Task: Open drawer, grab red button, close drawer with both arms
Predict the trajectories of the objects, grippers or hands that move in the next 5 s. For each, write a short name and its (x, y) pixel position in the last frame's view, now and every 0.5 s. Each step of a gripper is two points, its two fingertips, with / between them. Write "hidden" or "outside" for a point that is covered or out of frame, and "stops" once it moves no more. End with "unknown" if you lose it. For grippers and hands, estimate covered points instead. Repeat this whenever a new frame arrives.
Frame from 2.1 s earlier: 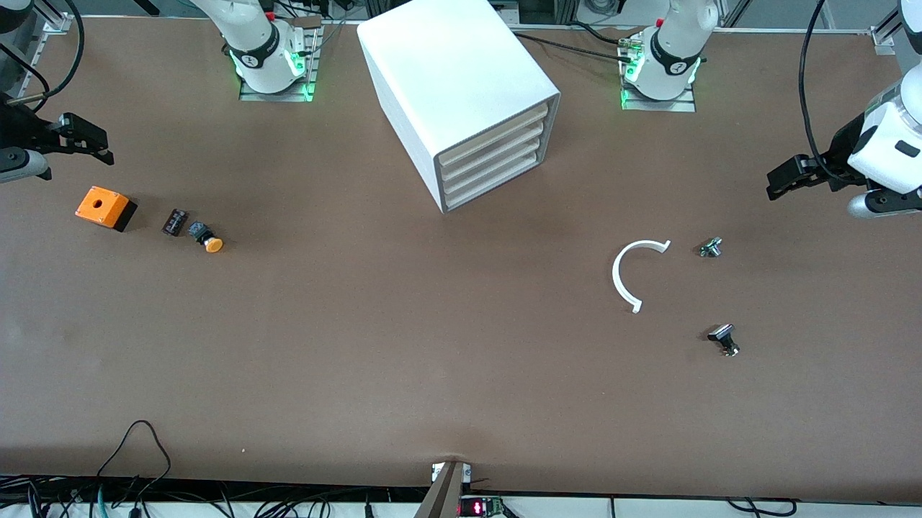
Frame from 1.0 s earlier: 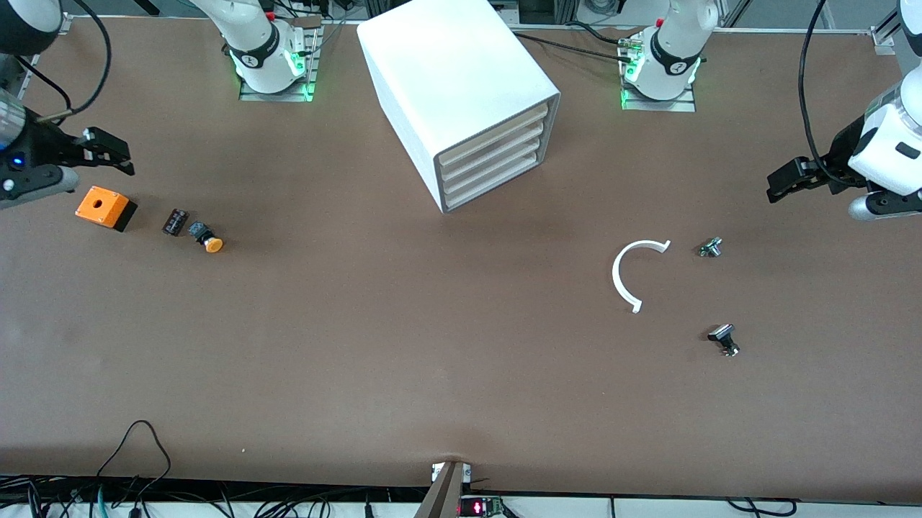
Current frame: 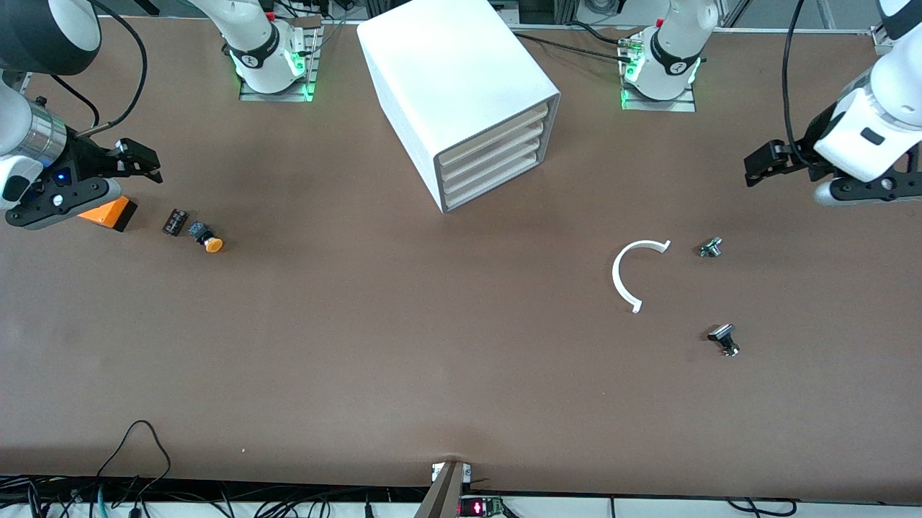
white drawer: (470, 108) (470, 108) (470, 108) (470, 108) (470, 108) (470, 108) (470, 108) (470, 110) (482, 129) (500, 157) (517, 186)
robot's left gripper: (749, 181)/(807, 176) (703, 194)/(753, 195) (611, 184)/(641, 189) (554, 156)/(575, 167) (521, 149)/(535, 166) (511, 141)/(522, 157) (509, 133)/(517, 143) (511, 133)/(512, 136) (522, 150)/(524, 153) (547, 189)/(548, 191) (560, 209)/(564, 213)
robot's right gripper: (104, 198)/(157, 179) (104, 198)/(156, 179) (104, 198)/(156, 179) (109, 199)/(162, 179) (140, 207)/(190, 183) (220, 225)/(266, 197) (253, 221)/(297, 190) (286, 214)/(328, 180) (335, 204)/(371, 167) (395, 207)/(421, 168) (449, 191)/(458, 152)

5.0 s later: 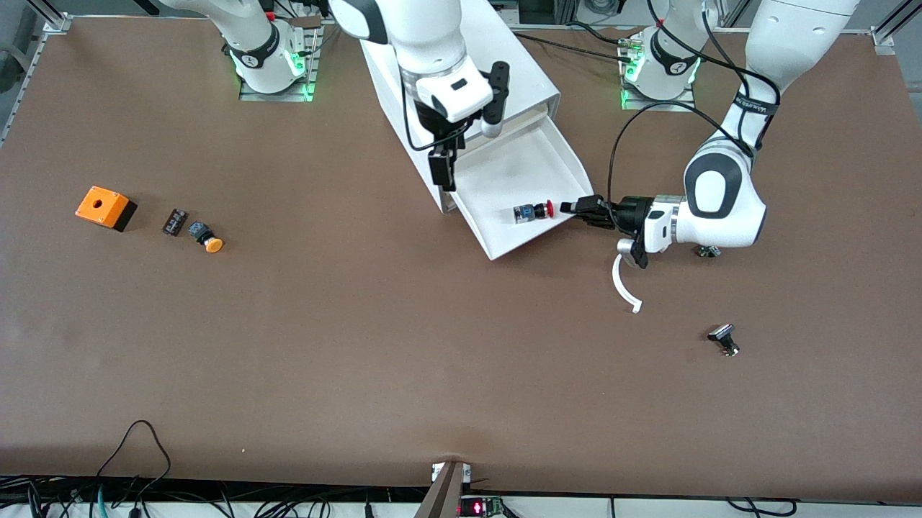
robot's left gripper: (560, 208)/(564, 212) (588, 219)/(604, 233) (658, 209)/(692, 227) (725, 180)/(773, 198) (764, 173)/(820, 190) (769, 179)/(828, 183) (769, 185)/(827, 183) (782, 192)/(840, 188) (797, 197)/(854, 191) (806, 201)/(863, 195) (804, 201)/(862, 195)
robot's right gripper: (448, 191)/(458, 152) (481, 162)/(482, 125) (498, 160)/(494, 124) (516, 174)/(505, 139) (525, 192)/(512, 157) (523, 207)/(511, 173) (525, 218)/(512, 184) (520, 229)/(510, 194) (522, 229)/(511, 195) (523, 224)/(516, 203) (526, 216)/(522, 203)

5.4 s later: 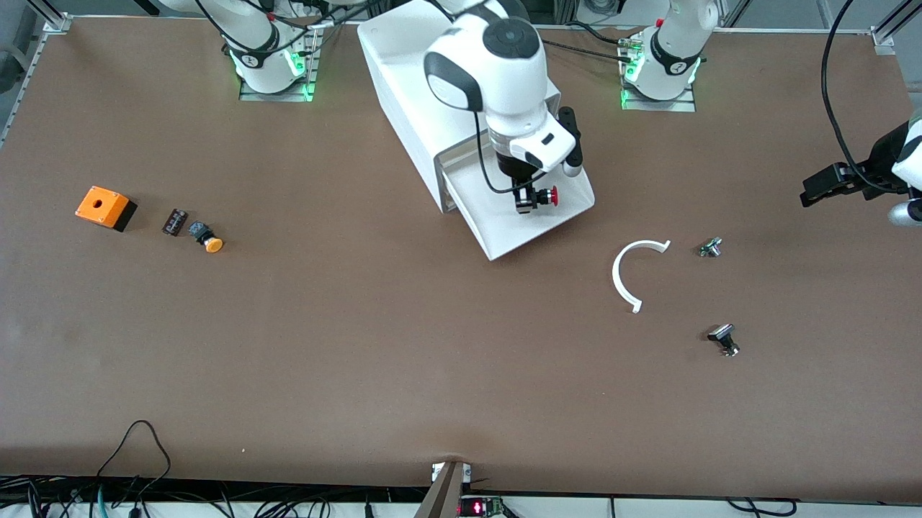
red push button: (539, 197) (487, 237) (420, 280) hidden hidden hidden hidden (277, 272) stops
robot's left gripper: (804, 202)/(861, 195) (804, 202)/(861, 195) (804, 202)/(861, 196) (804, 202)/(861, 196) (800, 202)/(857, 196) (796, 201)/(853, 196) (788, 201)/(845, 197) (771, 199)/(829, 197) (761, 196)/(818, 195) (747, 196)/(802, 195) (681, 215)/(729, 207)
robot's right gripper: (523, 213)/(521, 199) (469, 246)/(475, 231) (402, 279)/(415, 268) (335, 293)/(349, 285) (302, 286)/(315, 279) (287, 277)/(298, 269) (261, 281)/(284, 265) (252, 281)/(288, 257) (227, 280)/(270, 253) (165, 259)/(214, 234) (77, 230)/(134, 212)

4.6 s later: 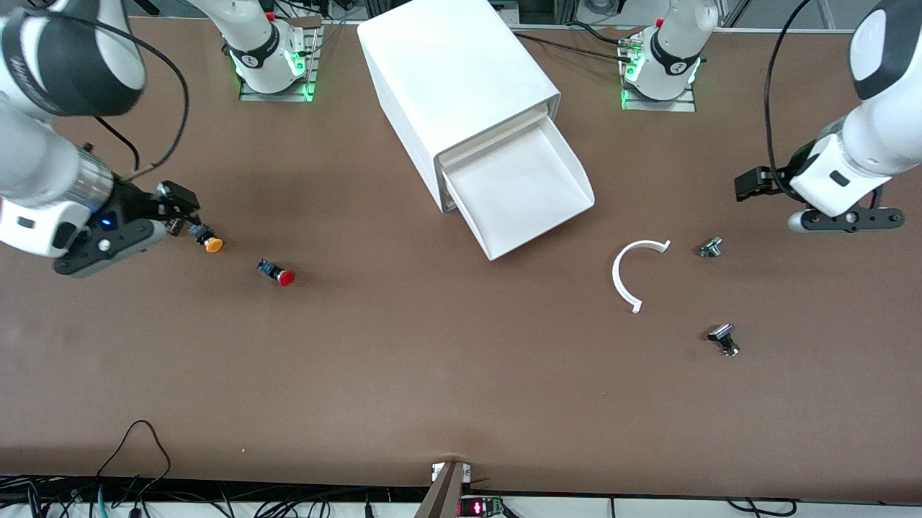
white drawer: (517, 186) (517, 186) (517, 186) (517, 186) (513, 179) (501, 159) (483, 129) (471, 110) stops
robot's left gripper: (738, 196)/(792, 195) (658, 226)/(705, 218) (589, 258)/(627, 242) (562, 268)/(595, 250) (540, 254)/(573, 235) (516, 220)/(549, 202) (497, 183)/(530, 166) (491, 163)/(525, 147) (526, 203)/(557, 181) (610, 235)/(646, 218) (695, 205)/(744, 199)
robot's right gripper: (143, 245)/(194, 222) (61, 225)/(119, 208) (46, 208)/(104, 192) (21, 196)/(84, 182) outside/(58, 136) (32, 171)/(91, 155) (43, 167)/(103, 153) (36, 166)/(97, 153) (39, 161)/(100, 145) (41, 168)/(101, 153) (42, 170)/(102, 154)

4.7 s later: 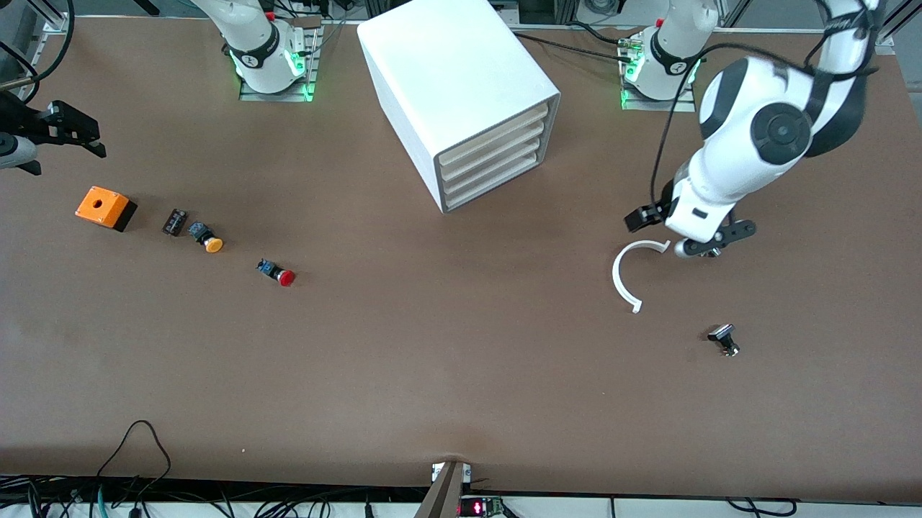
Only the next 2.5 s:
robot's left gripper: (632, 227)/(673, 213) (726, 191)/(777, 189) (762, 172)/(820, 172) (770, 176)/(831, 175) (777, 186)/(838, 185) (776, 189)/(837, 188)

